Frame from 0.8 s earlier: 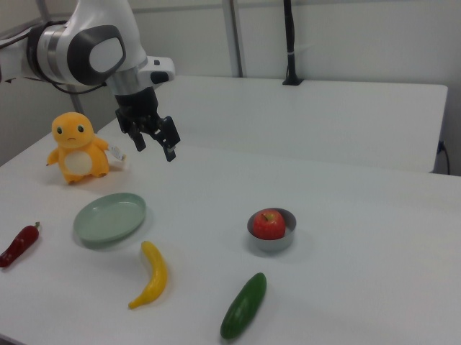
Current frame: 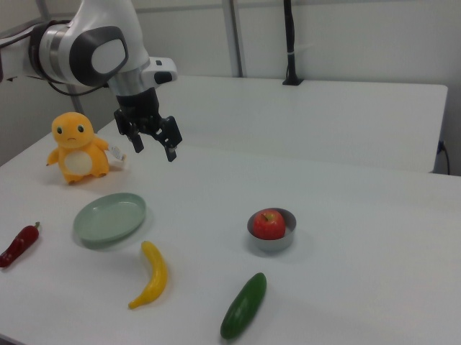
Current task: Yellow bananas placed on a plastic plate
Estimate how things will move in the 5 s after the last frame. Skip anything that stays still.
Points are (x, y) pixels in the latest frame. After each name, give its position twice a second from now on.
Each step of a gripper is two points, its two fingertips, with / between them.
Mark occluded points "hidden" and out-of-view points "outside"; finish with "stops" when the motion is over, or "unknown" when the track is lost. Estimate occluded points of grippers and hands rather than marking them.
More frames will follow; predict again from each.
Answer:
yellow banana: (154, 277) (154, 277) (154, 277) (154, 277) (154, 277) (151, 278) (147, 268) (146, 238) (146, 208) (136, 212) (127, 216)
gripper: (172, 160)/(142, 152) (169, 165)/(139, 157) (160, 196)/(129, 189) (160, 230)/(123, 228) (165, 255)/(128, 257) (169, 266)/(133, 269) (161, 272)/(149, 273) (166, 251)/(155, 252) (160, 203)/(149, 203) (119, 190)/(109, 188) (123, 210)/(108, 205)

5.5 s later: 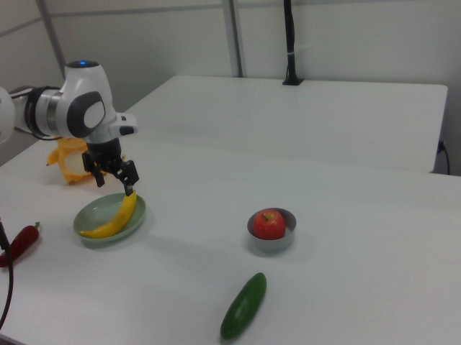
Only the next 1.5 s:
gripper: (129, 196)/(103, 187) (144, 178)/(116, 169) (162, 165)/(135, 153) (162, 168)/(135, 158)

